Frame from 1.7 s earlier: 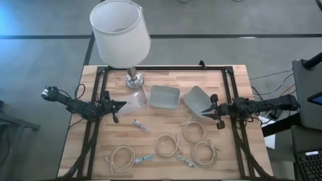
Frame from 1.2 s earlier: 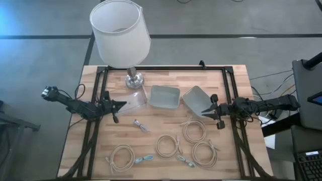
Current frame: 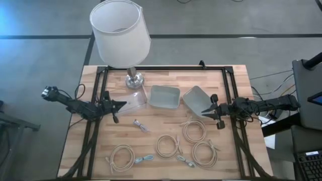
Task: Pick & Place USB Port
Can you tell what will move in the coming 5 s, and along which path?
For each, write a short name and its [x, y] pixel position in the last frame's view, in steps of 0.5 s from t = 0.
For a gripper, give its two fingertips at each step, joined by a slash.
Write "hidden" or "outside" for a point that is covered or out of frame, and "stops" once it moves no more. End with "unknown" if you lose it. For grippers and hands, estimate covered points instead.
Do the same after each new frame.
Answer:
robot's left gripper: [126, 103]/[126, 103] [126, 103]/[126, 103] [126, 103]/[126, 103] [126, 103]/[126, 103] [126, 103]/[126, 103] [126, 103]/[126, 103] [126, 103]/[126, 103] [127, 105]/[127, 105] [126, 103]/[127, 107] [132, 106]/[132, 112] [141, 117]/[140, 123]
robot's right gripper: [202, 114]/[201, 113] [202, 114]/[201, 113] [202, 114]/[201, 113] [202, 114]/[201, 113] [202, 114]/[201, 113] [202, 114]/[201, 113] [202, 114]/[201, 113] [204, 110]/[204, 109] [212, 100]/[212, 98] [208, 105]/[208, 99] [188, 109]/[188, 104]

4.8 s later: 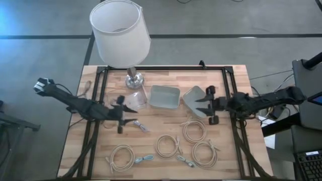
purple USB cable: [140, 126] [140, 126] hidden hidden hidden hidden hidden hidden hidden hidden [122, 105]
robot's left gripper: [138, 112]/[137, 118] [144, 122]/[142, 127] [144, 125]/[142, 130] [142, 127]/[142, 128] [146, 122]/[146, 123] [132, 100]/[133, 101] [121, 97]/[122, 98] [121, 99]/[123, 100] [122, 98]/[125, 100] [134, 96]/[136, 99] [146, 125]/[147, 129]
robot's right gripper: [195, 108]/[195, 102] [183, 111]/[182, 105] stops

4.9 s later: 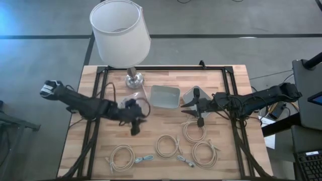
blue USB cable: [144, 159] [144, 159] [144, 159] [144, 159] [145, 158] [145, 149] [144, 135] hidden hidden hidden hidden
robot's left gripper: [146, 117]/[146, 120] [147, 140]/[147, 145] [144, 153]/[144, 159] [142, 155]/[143, 161] [142, 156]/[142, 160] [146, 149]/[146, 150] [140, 120]/[141, 122] [132, 99]/[133, 100] [129, 100]/[131, 101] [129, 99]/[131, 100] [131, 102]/[132, 103]

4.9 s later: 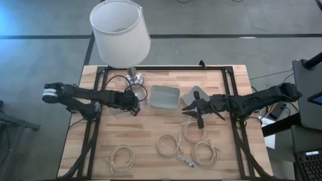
robot's left gripper: [131, 102]/[132, 104] [128, 99]/[129, 100] [129, 100]/[130, 101] [128, 100]/[130, 102] [133, 96]/[136, 99] [145, 96]/[146, 99] [148, 108]/[148, 112] stops
robot's right gripper: [182, 113]/[181, 110] [182, 113]/[181, 110] [182, 113]/[181, 110] [182, 113]/[181, 110] [182, 114]/[182, 111] [175, 131]/[174, 126] [179, 154]/[179, 150] [185, 167]/[187, 162] [184, 159]/[186, 154] [186, 160]/[187, 157] [185, 161]/[187, 158]

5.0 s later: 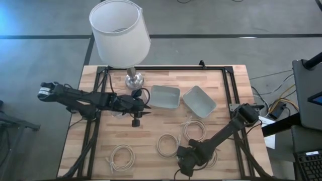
pale green USB cable: hidden hidden hidden [169, 137] [160, 132] [152, 122] [145, 113] [141, 109] [142, 110] [143, 111] hidden
robot's left gripper: [150, 108]/[150, 111] [150, 108]/[150, 111] [150, 108]/[150, 111] [150, 116]/[150, 120] [151, 117]/[151, 121] [149, 108]/[150, 111] [149, 106]/[151, 109] [149, 104]/[150, 107] [150, 106]/[150, 106] [149, 108]/[149, 108] [145, 108]/[145, 108]
robot's right gripper: [185, 161]/[187, 158] [183, 162]/[184, 159] [180, 157]/[180, 157] [171, 135]/[170, 134] [160, 114]/[160, 112] [154, 107]/[153, 106] [143, 109]/[143, 108] [143, 110]/[143, 108] [144, 111]/[144, 109] [149, 113]/[148, 108] [162, 110]/[162, 104]

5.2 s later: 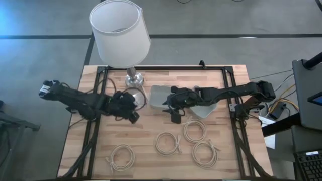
robot's left gripper: [137, 104]/[137, 104] [130, 99]/[130, 99] [130, 105]/[130, 105] [130, 106]/[131, 107] [130, 104]/[131, 106] [131, 102]/[133, 103] [134, 109]/[136, 111] [135, 121]/[136, 124] [134, 123]/[134, 125] stops
robot's right gripper: [163, 111]/[163, 105] [163, 110]/[163, 105] [163, 111]/[163, 106] [163, 110]/[163, 106] [163, 110]/[163, 106] [164, 111]/[164, 106] [164, 111]/[164, 107] [167, 113]/[167, 109] [170, 123]/[170, 120] [169, 134]/[169, 131] [167, 137]/[167, 134]

